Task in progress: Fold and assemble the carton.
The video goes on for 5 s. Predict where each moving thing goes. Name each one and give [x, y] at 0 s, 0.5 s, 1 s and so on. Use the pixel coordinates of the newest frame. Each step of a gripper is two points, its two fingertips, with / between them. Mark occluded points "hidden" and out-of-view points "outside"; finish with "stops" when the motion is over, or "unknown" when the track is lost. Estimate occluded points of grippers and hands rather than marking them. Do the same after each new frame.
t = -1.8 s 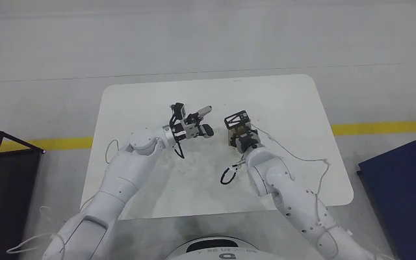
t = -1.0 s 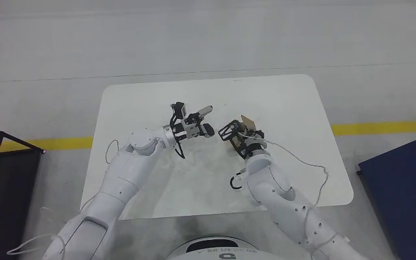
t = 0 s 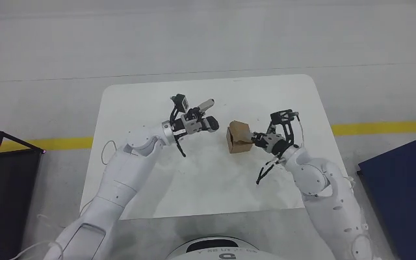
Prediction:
robot's left gripper: [217, 123]/[213, 100] [227, 128]/[230, 106] [227, 128]/[231, 106] [228, 132]/[234, 110] [230, 132]/[237, 110] [227, 127]/[232, 105] [232, 130]/[243, 110] [230, 131]/[243, 113] [231, 125]/[241, 106] [203, 125]/[202, 104] [204, 130]/[203, 110]
robot's right gripper: [239, 133]/[266, 126] [244, 132]/[256, 129] [241, 133]/[254, 130] [240, 134]/[253, 131] [240, 135]/[252, 133] [241, 136]/[252, 133] [241, 135]/[252, 133] [241, 134]/[252, 132] [243, 130]/[254, 127] [262, 132]/[262, 132] [248, 132]/[248, 132]

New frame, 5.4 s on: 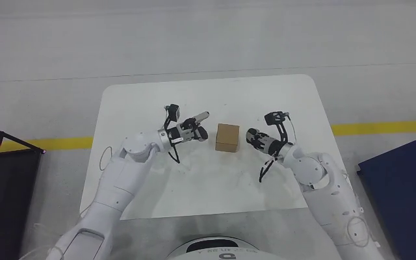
brown cardboard carton: [228, 138] [228, 138] [228, 139] [228, 138] [227, 137] [227, 137] [229, 138] [231, 140] [233, 142] [236, 145] [238, 148]
robot's left gripper: [206, 133]/[208, 113] [217, 143]/[222, 123] [224, 148]/[227, 129] [204, 126]/[199, 106] [207, 117]/[208, 95] [215, 120]/[217, 97] [219, 127]/[221, 105] [217, 125]/[218, 102] [222, 129]/[225, 107] [225, 130]/[228, 108] [226, 135]/[231, 114]
robot's right gripper: [245, 133]/[245, 133] [236, 134]/[237, 134] [232, 126]/[232, 126] [242, 135]/[243, 135] [224, 139]/[224, 139] [226, 138]/[226, 138] [226, 132]/[227, 132] [224, 135]/[224, 135] [243, 127]/[243, 127] [237, 134]/[237, 134] [236, 134]/[236, 134]

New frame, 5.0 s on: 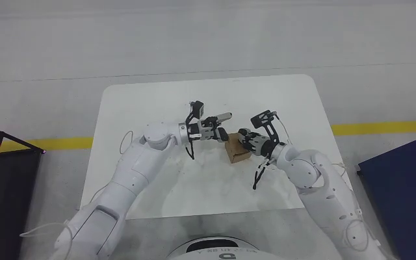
robot's left gripper: [226, 135]/[231, 114] [227, 136]/[232, 114] [230, 140]/[236, 119] [227, 143]/[233, 122] [231, 142]/[237, 121] [231, 141]/[238, 120] [227, 133]/[230, 111] [233, 141]/[242, 121] [235, 141]/[246, 123] [235, 141]/[246, 122] [233, 141]/[242, 121]
robot's right gripper: [236, 134]/[236, 134] [237, 135]/[237, 135] [237, 134]/[237, 134] [238, 134]/[238, 134] [238, 136]/[238, 136] [238, 145]/[239, 145] [238, 146]/[238, 145] [236, 146]/[237, 146] [251, 140]/[251, 140] [259, 159]/[260, 159] [250, 146]/[250, 146]

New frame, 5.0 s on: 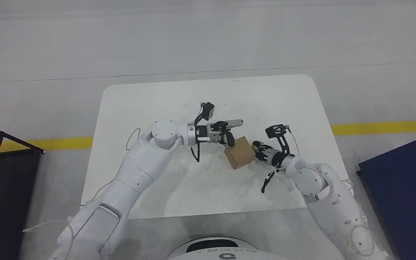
brown cardboard carton: [240, 153] [240, 153] [237, 147] [229, 143] stops
robot's left gripper: [233, 141]/[242, 121] [231, 138]/[240, 119] [231, 139]/[240, 119] [229, 137]/[237, 117] [227, 139]/[237, 119] [227, 139]/[238, 120] [209, 127]/[212, 105] [211, 136]/[215, 115] [208, 134]/[211, 113] [204, 135]/[204, 114] [200, 135]/[199, 114]
robot's right gripper: [250, 146]/[250, 146] [255, 163]/[255, 163] [245, 153]/[245, 153] [239, 146]/[239, 146] [236, 145]/[236, 145] [237, 144]/[237, 144] [237, 144]/[237, 144] [235, 144]/[236, 144] [243, 135]/[243, 134] [219, 135]/[220, 135] [220, 136]/[220, 136]

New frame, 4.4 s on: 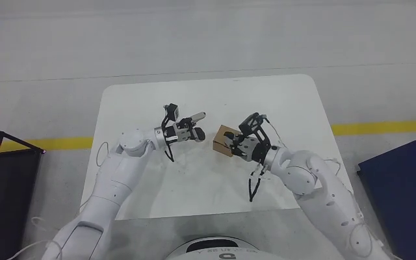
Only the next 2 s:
robot's left gripper: [204, 134]/[205, 113] [201, 135]/[200, 114] [201, 134]/[199, 112] [205, 129]/[203, 107] [204, 124]/[199, 101]
robot's right gripper: [222, 137]/[222, 137] [219, 137]/[220, 136] [219, 134]/[219, 134] [220, 133]/[220, 133] [227, 138]/[243, 125]

